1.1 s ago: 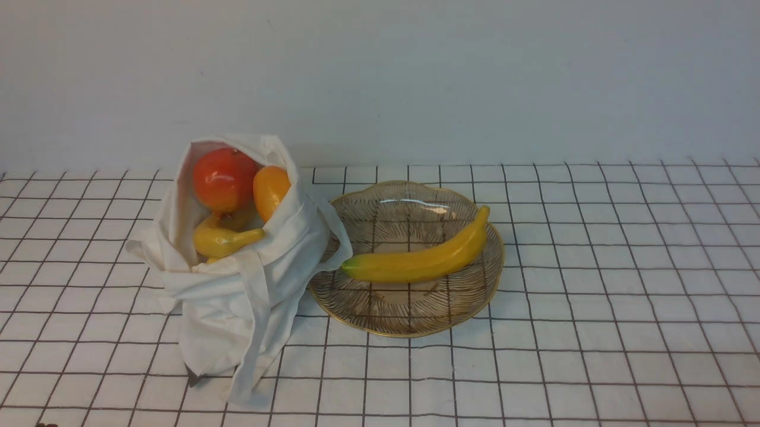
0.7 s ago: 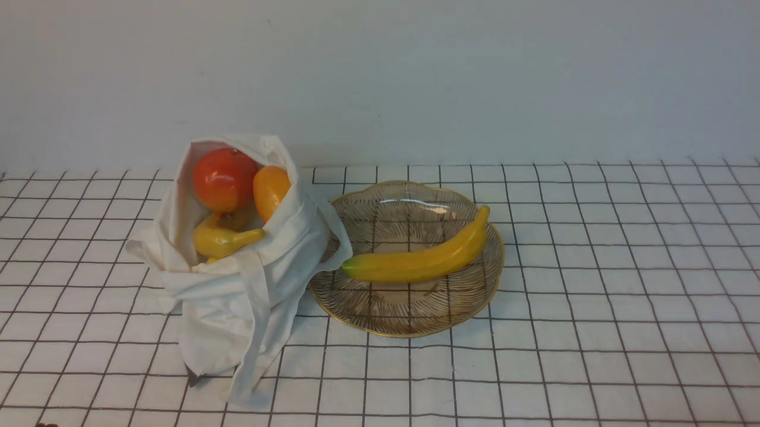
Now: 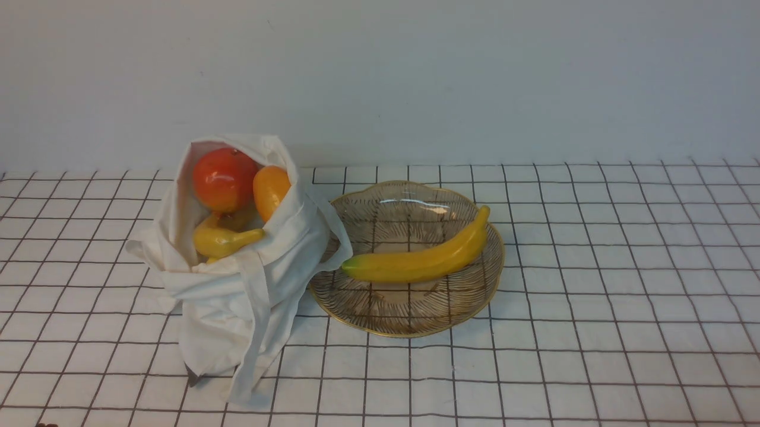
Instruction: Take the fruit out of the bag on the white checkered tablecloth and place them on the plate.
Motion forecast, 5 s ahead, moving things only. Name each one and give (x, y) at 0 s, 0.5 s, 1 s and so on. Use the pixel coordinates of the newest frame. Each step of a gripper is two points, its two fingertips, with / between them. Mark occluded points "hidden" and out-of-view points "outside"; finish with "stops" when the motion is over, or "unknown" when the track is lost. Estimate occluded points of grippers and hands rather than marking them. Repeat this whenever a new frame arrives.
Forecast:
curved yellow banana: (223, 236) (223, 236) (223, 236) (223, 236) (223, 236) (223, 236) (216, 221) (206, 202) (195, 182) (265, 196) (340, 213)
red mango: (226, 180) (226, 180) (226, 180) (226, 180) (226, 180) (226, 180) (237, 176) (254, 170) (270, 164) (269, 179) (266, 196)
orange-yellow mango: (272, 195) (272, 195) (272, 195) (272, 195) (272, 195) (272, 195) (267, 200) (261, 208) (255, 215) (242, 218) (229, 221)
robot's left gripper: outside outside (100, 408)/(100, 408) outside (175, 289)/(179, 289) (227, 227)/(270, 238) (234, 233)/(260, 251) (226, 215)/(229, 217) (213, 146)/(216, 147) (195, 31)/(199, 32) (399, 143)/(401, 144)

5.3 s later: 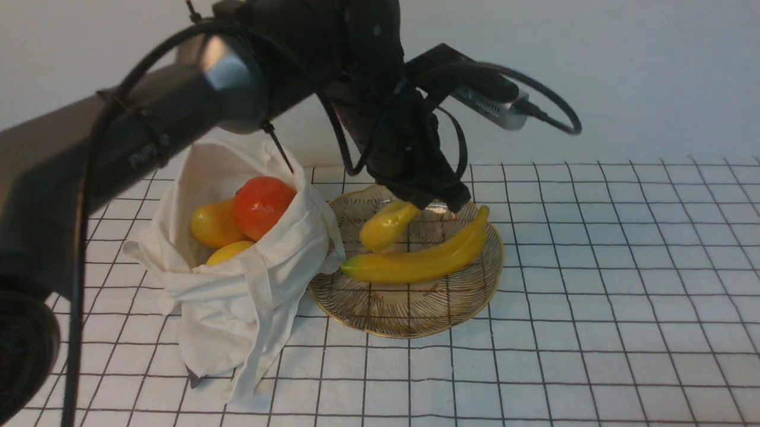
curved yellow banana: (389, 224) (402, 240) (400, 250) (370, 256) stops
green-tipped yellow banana: (423, 257) (447, 261) (450, 260) (441, 266) stops
robot's left gripper: (423, 197)/(425, 199) (414, 184)/(444, 205) (413, 102)/(429, 112) (371, 42)/(371, 42) (258, 278)/(258, 278) (234, 412)/(234, 412) (182, 407)/(182, 407) outside outside outside outside

